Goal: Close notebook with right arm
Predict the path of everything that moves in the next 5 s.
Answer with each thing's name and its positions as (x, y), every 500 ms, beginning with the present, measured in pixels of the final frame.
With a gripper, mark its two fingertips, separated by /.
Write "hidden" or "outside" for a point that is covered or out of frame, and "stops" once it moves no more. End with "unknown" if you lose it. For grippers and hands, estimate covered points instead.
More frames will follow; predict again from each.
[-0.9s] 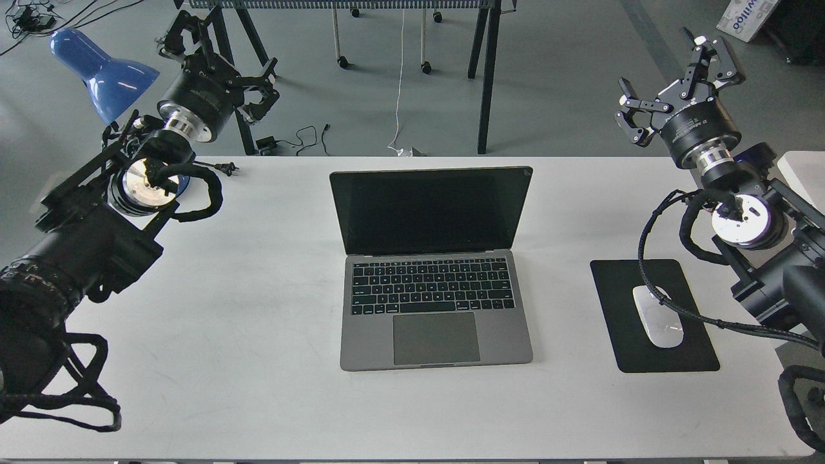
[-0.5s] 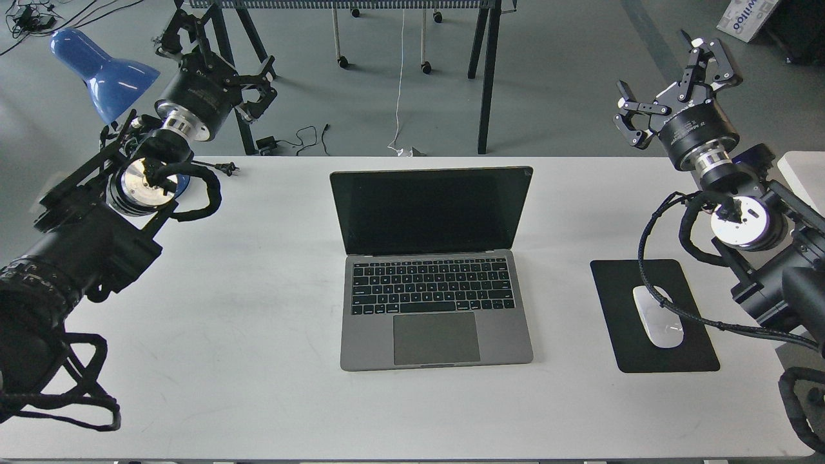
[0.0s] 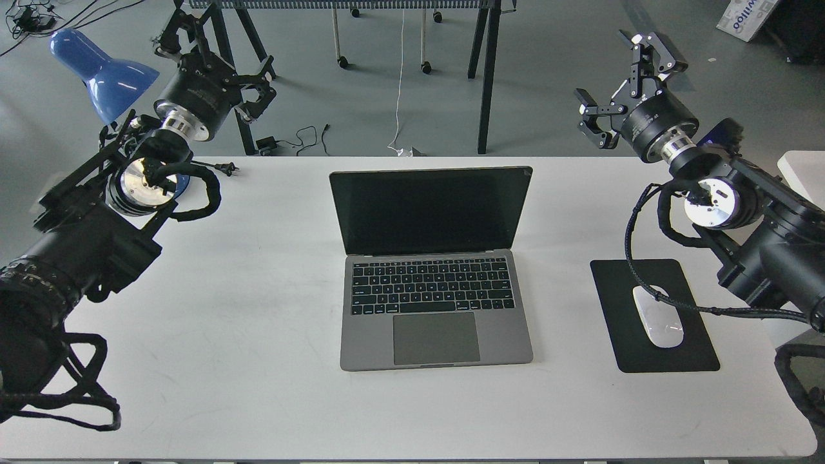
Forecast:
grey laptop: (433, 268) (433, 268) (433, 279) (434, 291) (435, 303) stops
robot's right gripper: (612, 34)/(574, 89) (535, 57)/(512, 113) (509, 88)/(494, 143) (523, 114)/(509, 170) (519, 146)/(506, 200) (519, 176)/(508, 228) (503, 208)/(498, 258) (496, 236)/(495, 285) (494, 255)/(497, 301) (495, 256)/(498, 303) (496, 230)/(495, 279)

